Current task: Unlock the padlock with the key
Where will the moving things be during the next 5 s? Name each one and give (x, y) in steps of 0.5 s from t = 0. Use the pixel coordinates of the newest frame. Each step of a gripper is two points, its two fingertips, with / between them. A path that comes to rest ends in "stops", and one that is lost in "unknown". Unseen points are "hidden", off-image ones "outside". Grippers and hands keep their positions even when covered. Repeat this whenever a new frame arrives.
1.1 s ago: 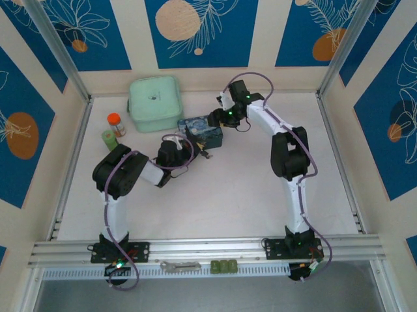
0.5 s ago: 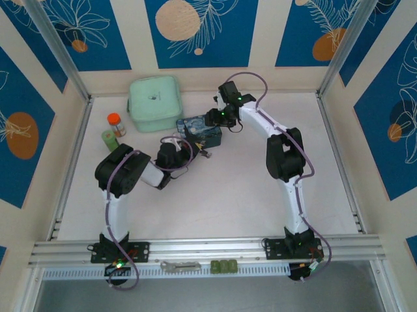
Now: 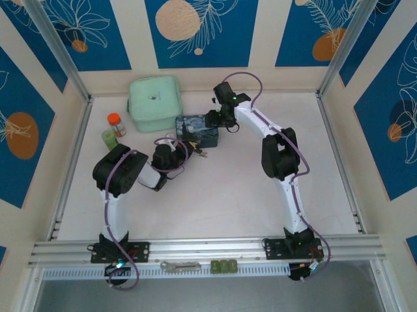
set of small keys: (201, 152) (194, 154) (189, 152) (189, 153) (203, 163) (222, 177) (220, 179) stops
robot's left gripper: (192, 145)/(193, 145) (186, 147)/(186, 147) (184, 148)/(184, 148) (179, 144)/(180, 144) (203, 150)/(204, 150) (220, 167)/(220, 167) (208, 172)/(218, 169) (173, 157)/(192, 152) (125, 143)/(149, 142) (123, 149)/(146, 150) (119, 150)/(142, 149)
robot's right gripper: (211, 125)/(223, 125) (211, 127)/(222, 126) (212, 126)/(223, 125) (212, 125)/(224, 124) (227, 130)/(242, 129) (238, 135)/(255, 137) (238, 134)/(256, 135) (251, 138)/(269, 141) (261, 147)/(279, 148) (263, 146)/(283, 145) (263, 146)/(283, 144)

